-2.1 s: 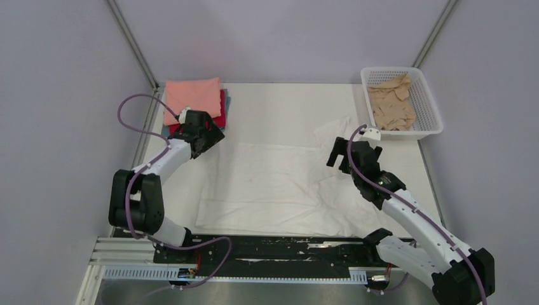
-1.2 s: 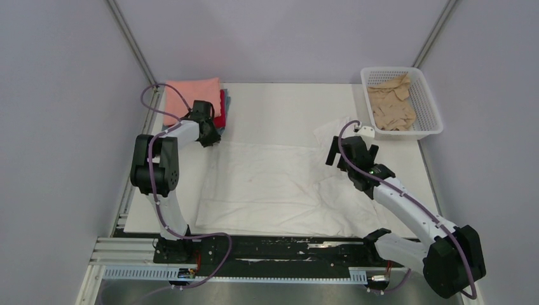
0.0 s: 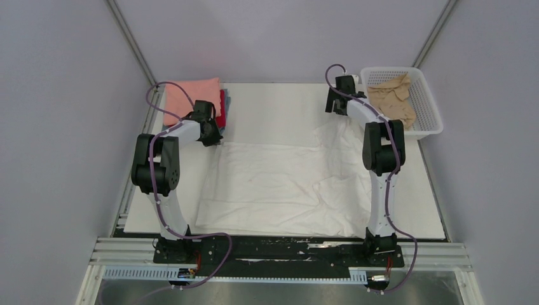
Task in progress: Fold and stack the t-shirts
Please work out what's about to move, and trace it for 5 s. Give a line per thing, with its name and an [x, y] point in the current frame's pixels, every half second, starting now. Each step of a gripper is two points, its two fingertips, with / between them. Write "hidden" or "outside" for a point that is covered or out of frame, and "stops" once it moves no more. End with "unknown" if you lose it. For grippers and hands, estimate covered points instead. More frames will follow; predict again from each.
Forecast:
white t-shirt: [292, 185] [292, 185] [292, 185] [293, 188] [292, 196] [292, 201] [292, 201] [292, 202] [292, 202] [292, 200] [287, 174]
robot's left gripper: [220, 143]/[220, 143] [221, 143]/[221, 143] [225, 142]/[225, 142] [229, 151]/[229, 151] [217, 165]/[217, 165] [207, 172]/[207, 172] [205, 178]/[205, 178] [202, 189]/[206, 186] [202, 182]/[220, 169] [225, 186]/[244, 177] [235, 190]/[254, 182]
robot's right gripper: [334, 110]/[353, 113] [337, 116]/[343, 116] [339, 120]/[340, 120] [339, 136]/[340, 136] [356, 152]/[356, 152] [369, 164]/[370, 165] [373, 174]/[374, 174] [367, 197]/[375, 200] [348, 187]/[373, 198] [331, 187]/[353, 200] [311, 123]/[329, 133]

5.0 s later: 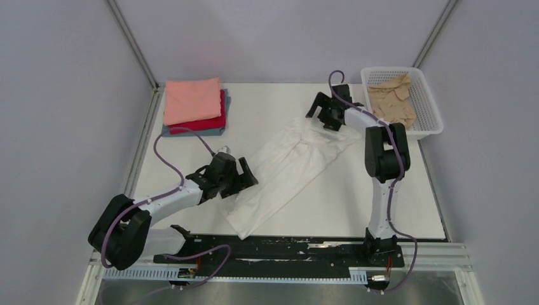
white t-shirt: [286, 172] [280, 155] [279, 155] [279, 155] [279, 155] [279, 155] [279, 155] [279, 153] [279, 144] [279, 133] [279, 129]
robot's left gripper: [238, 191]/[257, 182] [267, 192]/[288, 187] [247, 194]/[270, 194] [236, 213]/[255, 213] [246, 215]/[255, 215] [251, 216]/[251, 216] [252, 217]/[252, 217] [250, 219]/[250, 219] [258, 176]/[258, 176] [255, 144]/[255, 144] [256, 138]/[256, 138]
robot's right gripper: [308, 117]/[325, 127] [270, 98]/[285, 102] [281, 86]/[300, 89] [298, 160]/[319, 161] [294, 212]/[312, 213] [301, 231]/[308, 232] [300, 229]/[305, 230] [304, 223]/[305, 223] [298, 178]/[299, 178] [297, 139]/[298, 139] [299, 136]/[300, 136]

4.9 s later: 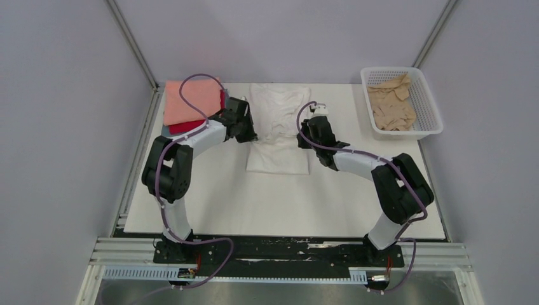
white t-shirt: [279, 129] [278, 129] [278, 129] [278, 129] [278, 129] [278, 129] [278, 129] [278, 129] [277, 135] [276, 156] [273, 167]
robot's left gripper: [256, 138]/[256, 138] [243, 135]/[262, 130] [230, 155]/[250, 148] [225, 176]/[245, 167] [239, 169]/[252, 163] [251, 168]/[251, 168] [251, 167]/[251, 167] [251, 167]/[251, 167] [246, 168]/[246, 168] [233, 167]/[233, 167] [232, 168]/[232, 168]
robot's right gripper: [299, 135]/[299, 136] [287, 129]/[308, 131] [271, 143]/[286, 142] [249, 126]/[263, 126] [278, 135]/[297, 137] [298, 152]/[319, 156] [299, 166]/[310, 170] [302, 168]/[306, 170] [301, 168]/[302, 169] [297, 191]/[298, 191] [300, 187]/[301, 187]

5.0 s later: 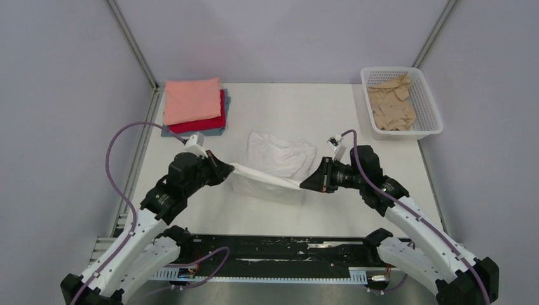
robot's left gripper: [232, 166]/[232, 166] [241, 139]/[241, 139] [248, 132]/[248, 132] [239, 133]/[259, 127] [255, 135]/[272, 129] [255, 142]/[272, 135] [248, 135]/[266, 129] [256, 168]/[272, 162] [245, 161]/[263, 156] [236, 159]/[254, 154] [252, 157]/[257, 156]
robot's right gripper: [301, 185]/[301, 185] [309, 155]/[310, 156] [312, 148]/[312, 148] [301, 132]/[319, 141] [281, 135]/[295, 143] [286, 138]/[300, 147] [280, 141]/[295, 144] [281, 175]/[295, 180] [292, 173]/[308, 176] [312, 160]/[331, 165] [313, 164]/[332, 171]

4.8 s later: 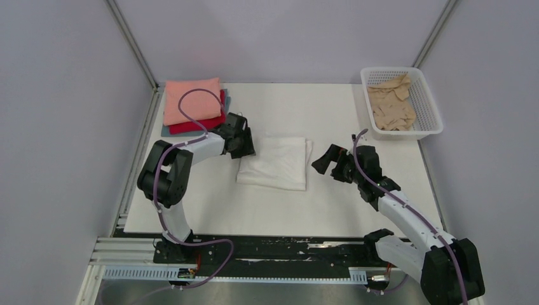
white t-shirt: [274, 162] [277, 162] [265, 142] [230, 102] [216, 85] [207, 78] [200, 88] [196, 95] stops
robot's left gripper: [246, 156]/[256, 154] [255, 153]/[255, 153] [243, 121]/[243, 121] [223, 85]/[223, 85] [209, 67]/[209, 67] [195, 61]/[195, 61] [181, 70]/[181, 70] [176, 84]/[176, 84] [162, 86]/[185, 84] [170, 67]/[193, 61] [176, 77]/[195, 71]
robot's right gripper: [313, 163]/[332, 170] [317, 163]/[337, 170] [327, 161]/[348, 169] [332, 161]/[354, 169] [335, 160]/[358, 168] stops

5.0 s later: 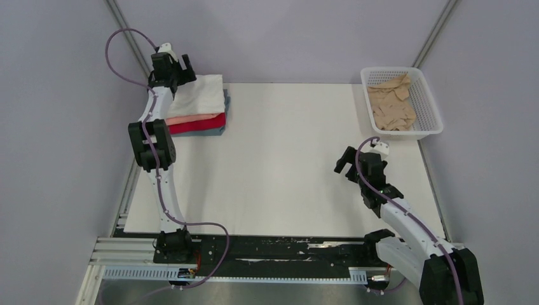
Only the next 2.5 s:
robot's left gripper: [175, 78]/[194, 73] [172, 87]/[188, 78] [172, 77]/[187, 67] [202, 72]/[219, 65] [220, 107]/[234, 99] [226, 107]/[240, 99]

